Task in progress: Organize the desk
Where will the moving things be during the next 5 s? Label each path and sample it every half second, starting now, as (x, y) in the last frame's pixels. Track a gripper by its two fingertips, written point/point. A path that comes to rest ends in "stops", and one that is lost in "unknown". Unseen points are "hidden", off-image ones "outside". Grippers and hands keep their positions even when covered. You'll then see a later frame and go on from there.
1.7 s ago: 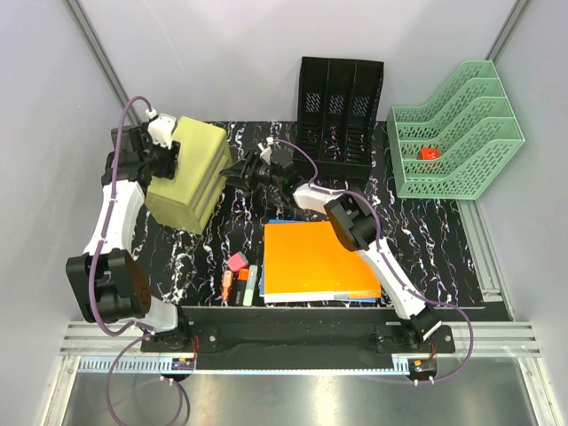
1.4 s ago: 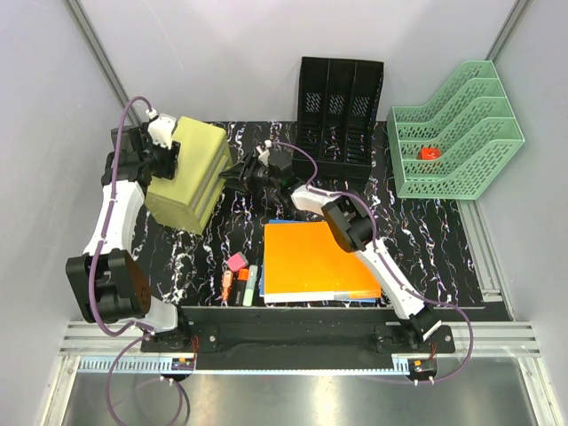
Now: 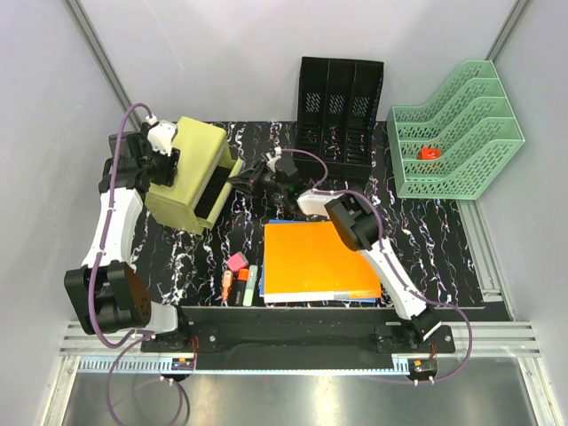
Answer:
yellow-green drawer with black lining: (205, 189) (215, 194) (220, 197) stops
robot's left gripper: (162, 167)/(177, 172) (163, 168)/(177, 173) (154, 179)/(183, 190) (219, 236)/(231, 262) (231, 250)/(241, 276) (233, 245)/(243, 271) (235, 250)/(243, 271) (234, 257)/(240, 276) (240, 243)/(245, 256) (227, 197)/(235, 208) (229, 173)/(239, 182)
robot's right gripper: (229, 181)/(230, 184) (245, 193)/(250, 201) (256, 190)/(278, 198) (302, 199)/(329, 202) (322, 210)/(349, 214) (325, 211)/(350, 216) (328, 209)/(352, 213) stops

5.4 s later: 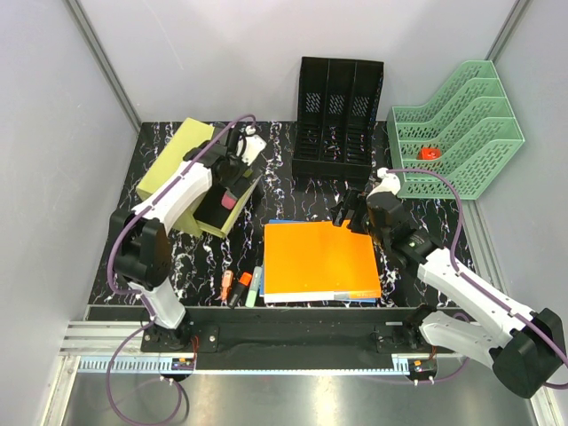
small orange highlighter: (226, 285) (226, 285) (226, 285) (225, 285) (226, 277) (232, 245) (228, 191) (235, 194) (238, 197) stops
robot's left gripper: (220, 170)/(241, 190) (219, 232)/(234, 258) (219, 268)/(229, 290) (218, 276)/(228, 295) (223, 277)/(227, 283) (234, 235)/(237, 241) (225, 192)/(230, 196) (221, 176)/(241, 189) (236, 235)/(244, 252) (231, 271)/(237, 291) (234, 280)/(240, 301)

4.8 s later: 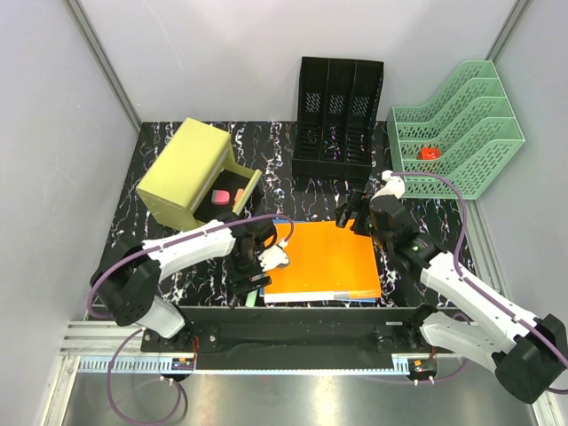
black marker with orange cap: (240, 290) (240, 290) (237, 283) (238, 255) (224, 184) (227, 185) hidden (241, 191) stops
robot's left gripper: (234, 277)/(240, 299) (235, 281)/(242, 303) (237, 282)/(239, 289) (247, 243)/(250, 250) (222, 179)/(228, 184) (223, 179)/(237, 188) (239, 220)/(253, 241) (239, 268)/(251, 289) (248, 274)/(262, 296) (248, 275)/(261, 298) (235, 271)/(245, 295)

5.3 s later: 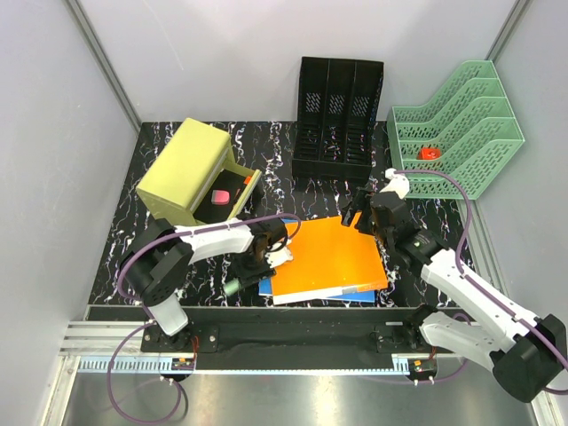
yellow-green drawer with black lining: (220, 197) (220, 197) (220, 197) (219, 196) (219, 196) (219, 196) (217, 195) (199, 188) (191, 184) stops
pale green highlighter: (243, 281) (255, 244) (233, 194) (226, 183) (230, 184) (230, 184) (228, 183) hidden hidden hidden hidden
orange binder: (325, 259) (331, 251) (349, 250) (353, 250) stops
robot's left gripper: (237, 276)/(242, 289) (252, 260)/(253, 263) (226, 183)/(229, 187) (218, 172)/(239, 188) (153, 116)/(189, 129) (149, 150)/(180, 159) (150, 150)/(181, 159) (152, 147)/(182, 158) (155, 154)/(185, 165) (171, 218)/(194, 239) (162, 218)/(189, 231)
robot's right gripper: (343, 210)/(368, 216) (342, 210)/(367, 217) (341, 209)/(366, 216) (338, 210)/(358, 216) (293, 200)/(312, 204) (246, 203)/(260, 204) (240, 210)/(254, 212) (209, 205)/(221, 207) (209, 218)/(222, 220) (253, 187)/(268, 191) (261, 200)/(276, 202)

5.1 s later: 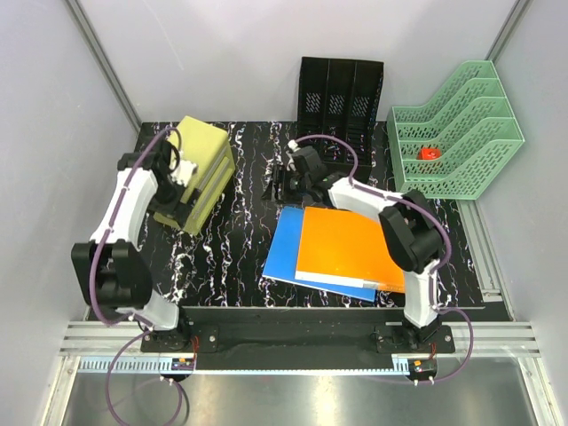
yellow-green drawer cabinet: (186, 175) (193, 156) (188, 147) (188, 146) (185, 145) (180, 141) stops
yellow-green drawer with black lining: (192, 183) (197, 165) (193, 155) (193, 155) (189, 154) (185, 150) stops
black file holder: (337, 120) (337, 120) (337, 120) (337, 120) (337, 120) (337, 120) (328, 131) (318, 143) (297, 148) stops
robot's left gripper: (157, 215)/(185, 226) (153, 188)/(183, 194) (152, 187)/(182, 186) (172, 188)/(202, 196) (179, 187)/(207, 193) (154, 195)/(183, 196) (176, 195)/(204, 205) (188, 194)/(215, 206) (186, 193)/(213, 205) (187, 196)/(214, 210) (206, 197)/(230, 215)
robot's right gripper: (262, 199)/(277, 201) (270, 193)/(285, 193) (302, 188)/(320, 190) (314, 154)/(333, 158) (312, 146)/(330, 151) (315, 135)/(332, 140) (317, 154)/(325, 156) (303, 189)/(307, 190) (281, 196)/(290, 195) (294, 170)/(323, 171) (391, 217)/(417, 235)

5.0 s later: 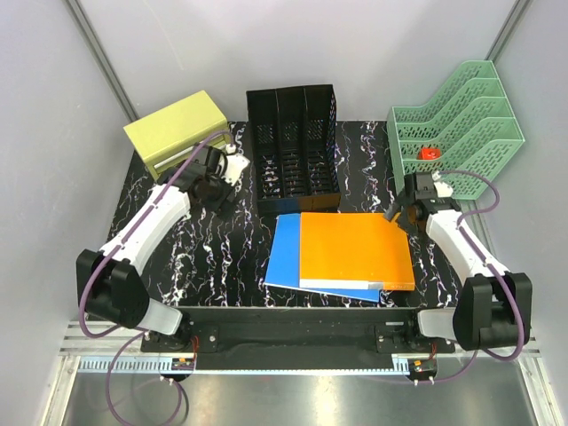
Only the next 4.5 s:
orange binder: (355, 251) (355, 251) (346, 249) (331, 252) (330, 252) (330, 252) (329, 252) (325, 250) (327, 250) (330, 251)
robot's left gripper: (207, 197)/(231, 215) (209, 194)/(233, 213) (215, 193)/(237, 214) (244, 204)/(260, 229) (245, 222)/(257, 249) (257, 228)/(267, 255) (261, 233)/(272, 260) (259, 233)/(268, 259) (258, 233)/(266, 260) (267, 231)/(275, 258)
robot's right gripper: (393, 220)/(418, 238) (393, 237)/(415, 257) (379, 233)/(399, 254) (365, 237)/(383, 258) (364, 237)/(383, 259) (364, 237)/(383, 259) (364, 237)/(382, 259) (360, 231)/(375, 254) (357, 227)/(371, 251) (355, 237)/(367, 259)

